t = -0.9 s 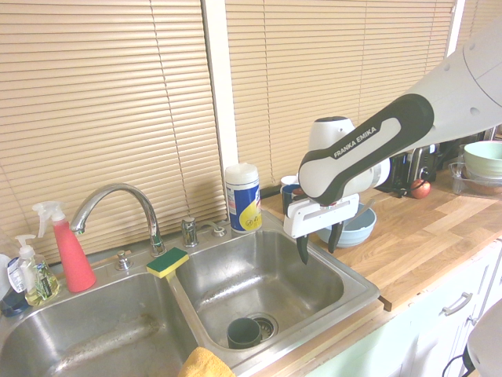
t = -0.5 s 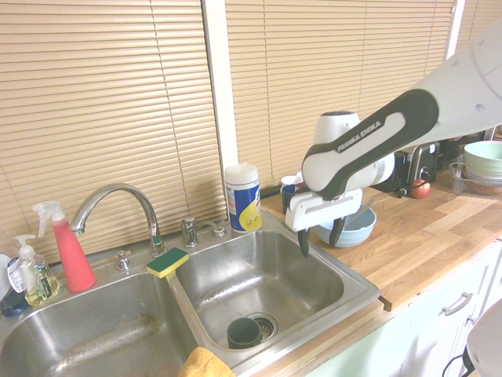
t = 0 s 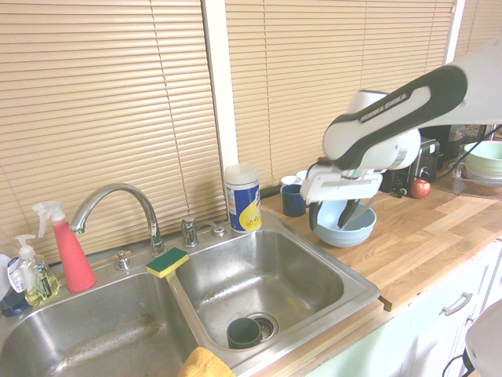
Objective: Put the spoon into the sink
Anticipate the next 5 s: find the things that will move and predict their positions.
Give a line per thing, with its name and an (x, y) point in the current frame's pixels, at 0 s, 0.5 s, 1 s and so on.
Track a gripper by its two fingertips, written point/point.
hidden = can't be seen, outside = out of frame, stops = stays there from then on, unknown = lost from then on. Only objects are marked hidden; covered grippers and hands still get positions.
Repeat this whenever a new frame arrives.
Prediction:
metal spoon: (354, 218) (354, 218) (354, 218) (354, 218) (352, 218) (345, 218) (340, 218) (336, 218) (335, 209) (297, 217) (267, 258)
robot gripper: (313, 231)/(340, 229) (324, 216)/(351, 220) (333, 218)/(360, 222) (332, 219)/(359, 223) (330, 219)/(354, 224) (331, 221)/(348, 225) (333, 224)/(341, 226) (331, 221)/(336, 223) (331, 207)/(335, 207) (291, 206)/(296, 206) (259, 247)/(264, 245)

